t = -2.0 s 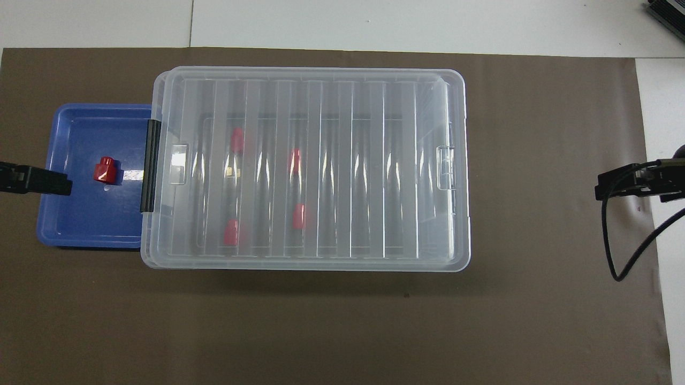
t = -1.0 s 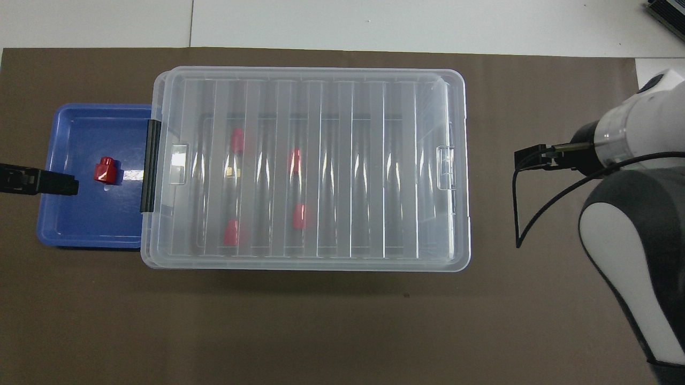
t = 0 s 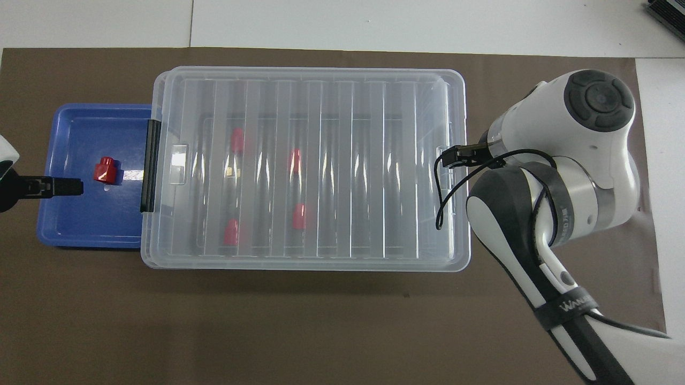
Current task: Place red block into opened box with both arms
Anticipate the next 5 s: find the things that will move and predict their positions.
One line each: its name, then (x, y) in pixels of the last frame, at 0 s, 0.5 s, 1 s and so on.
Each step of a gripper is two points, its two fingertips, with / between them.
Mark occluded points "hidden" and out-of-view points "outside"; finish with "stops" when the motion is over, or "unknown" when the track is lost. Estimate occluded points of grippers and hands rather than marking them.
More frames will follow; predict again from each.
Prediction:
red block: (105, 171) (105, 171) (105, 171) (105, 171) (105, 171) (105, 171) (102, 169) (77, 159) (56, 162) (121, 165) (168, 161)
clear ribbed plastic lid: (308, 168) (311, 168) (324, 168) (340, 167) (355, 167) (367, 167) (377, 167) (389, 167) (400, 168) (416, 168) (421, 168)
robot's left gripper: (76, 185)/(24, 186) (92, 176)/(46, 178) (104, 175)/(62, 178) (115, 177)/(75, 180) (122, 176)/(84, 179) (115, 175)/(97, 176) (112, 175)/(97, 176) (84, 165)/(68, 166) (59, 174)/(39, 175) (133, 171)/(113, 176) (186, 166)/(168, 172)
robot's right gripper: (497, 159)/(453, 162) (504, 159)/(460, 162) (515, 158)/(469, 162) (529, 157)/(483, 159) (546, 155)/(499, 157) (557, 157)/(510, 158) (567, 159)/(519, 159) (580, 160)/(532, 160) (590, 160)/(541, 161) (605, 161)/(556, 162) (610, 162)/(561, 163)

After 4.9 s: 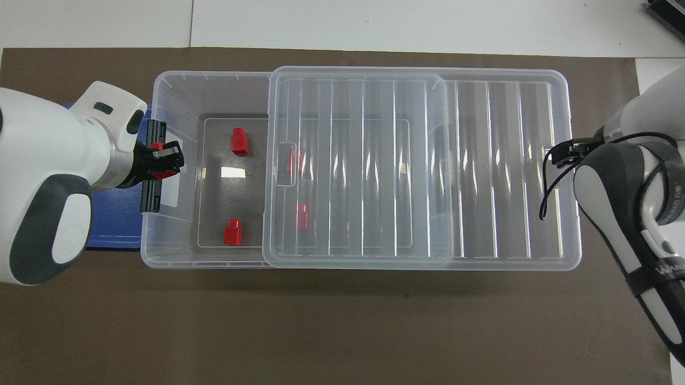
red block: (162, 160) (195, 164) (211, 168) (224, 172) stops
robot's left gripper: (172, 164)/(155, 171) (209, 168)/(193, 174) (222, 171)/(207, 176) (226, 176)/(212, 180) (236, 175)/(222, 178) (243, 173)/(215, 180) (233, 168)/(194, 177) (219, 168)/(176, 179) (146, 157)/(90, 161) (60, 173)/outside (23, 182)/outside
robot's right gripper: (609, 162)/(561, 162) (611, 161)/(562, 163) (628, 161)/(575, 161) (660, 172)/(603, 166) (666, 174)/(608, 166) (665, 174)/(607, 167) (657, 179)/(600, 168) (657, 181)/(600, 171) (657, 181)/(600, 171) (637, 175)/(601, 172) (622, 161)/(621, 161)

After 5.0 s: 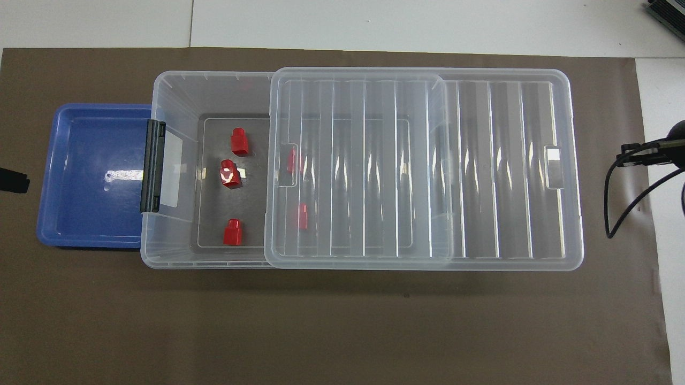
clear ribbed plastic lid: (423, 168) (423, 168) (422, 168) (407, 168) (375, 168) (352, 168) (335, 168) (321, 168) (308, 168) stops
robot's left gripper: (17, 183)/outside (22, 182)/outside (49, 177)/outside (47, 178)/outside stops
robot's right gripper: (620, 159)/(620, 160) (596, 146)/(595, 146) (579, 143)/(578, 143) (560, 140)/(559, 140) (527, 141)/(527, 141) (506, 143)/(506, 143) (491, 145)/(491, 145) (477, 147)/(477, 147) (468, 149)/(468, 149) (469, 149)/(468, 150) (549, 147)/(512, 147)

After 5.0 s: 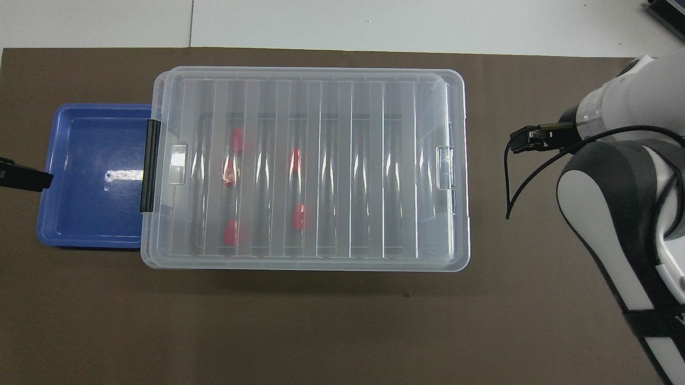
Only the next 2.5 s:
robot's right gripper: (559, 147)/(517, 147) (638, 174)/(580, 170) (656, 186)/(594, 181) (652, 189)/(591, 187) stops

